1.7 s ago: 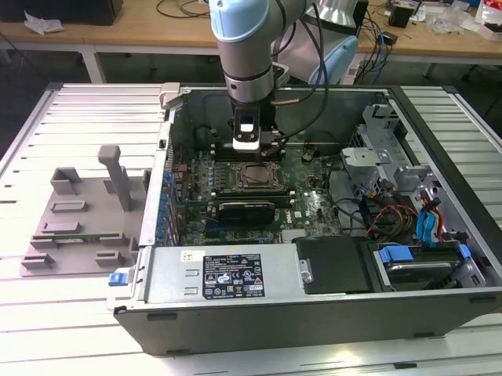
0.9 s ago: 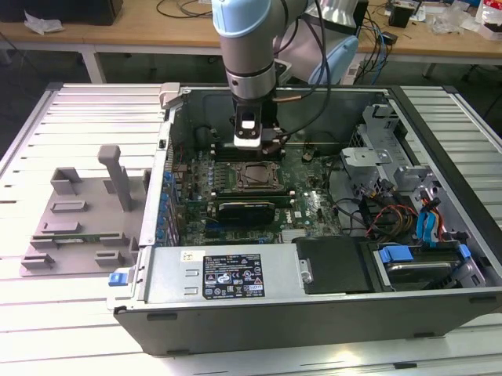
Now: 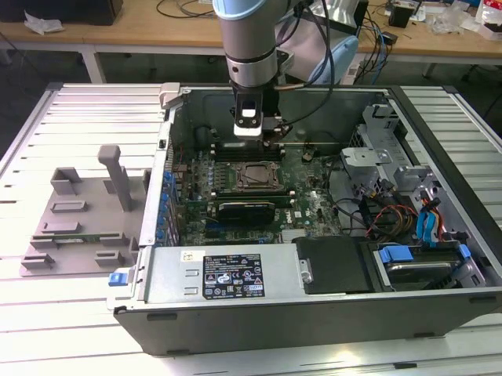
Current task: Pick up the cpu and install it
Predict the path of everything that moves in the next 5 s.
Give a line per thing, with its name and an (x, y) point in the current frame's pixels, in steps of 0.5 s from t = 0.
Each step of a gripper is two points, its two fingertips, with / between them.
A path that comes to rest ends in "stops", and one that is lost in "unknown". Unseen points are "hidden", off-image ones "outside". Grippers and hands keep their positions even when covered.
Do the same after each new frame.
gripper: (264, 151)/(264, 151) (264, 153)/(263, 153) (263, 155)/(263, 155) (263, 158)/(263, 158) (263, 160)/(263, 160) (263, 166)/(263, 166) (261, 169)/(260, 169) stops

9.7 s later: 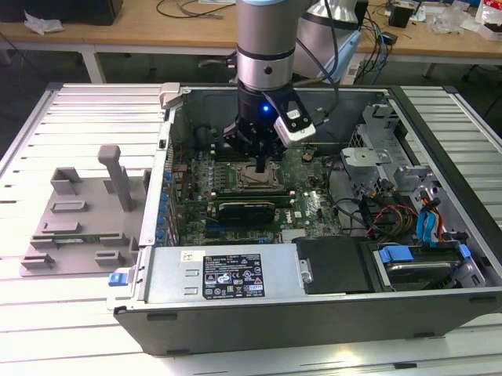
gripper: (260, 170)/(260, 170) (259, 174)/(259, 174) (259, 179)/(259, 179) (255, 182)/(254, 182) (252, 185)/(252, 185) (249, 184)/(249, 184) (248, 187)/(248, 187) (245, 185)/(245, 185) (244, 187)/(244, 187) stops

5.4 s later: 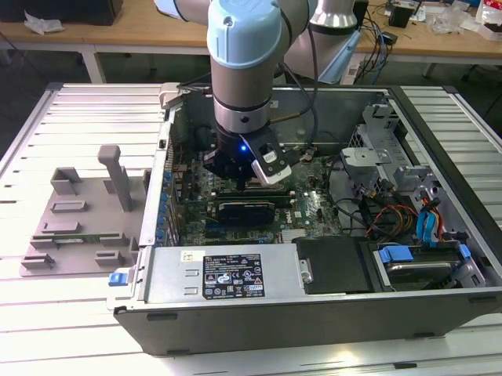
gripper: (241, 187)/(241, 187) (241, 187)/(240, 187) (239, 187)/(239, 187) (237, 187)/(237, 187) (236, 187)/(236, 187) (235, 187)/(235, 187) (235, 187)/(235, 187) (235, 178)/(235, 178) (236, 177)/(235, 177) (242, 176)/(242, 176) (256, 175)/(256, 175)

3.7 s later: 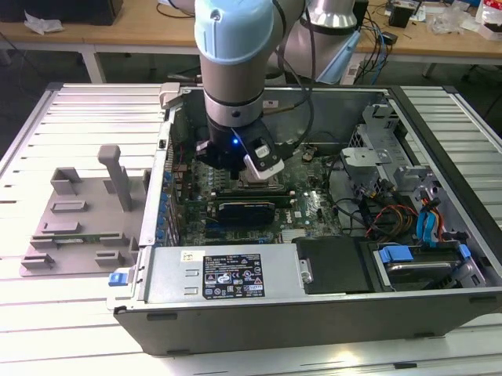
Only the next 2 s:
gripper: (235, 176)/(235, 176) (238, 177)/(237, 177) (246, 175)/(245, 175) (260, 170)/(260, 170) (260, 165)/(260, 165)

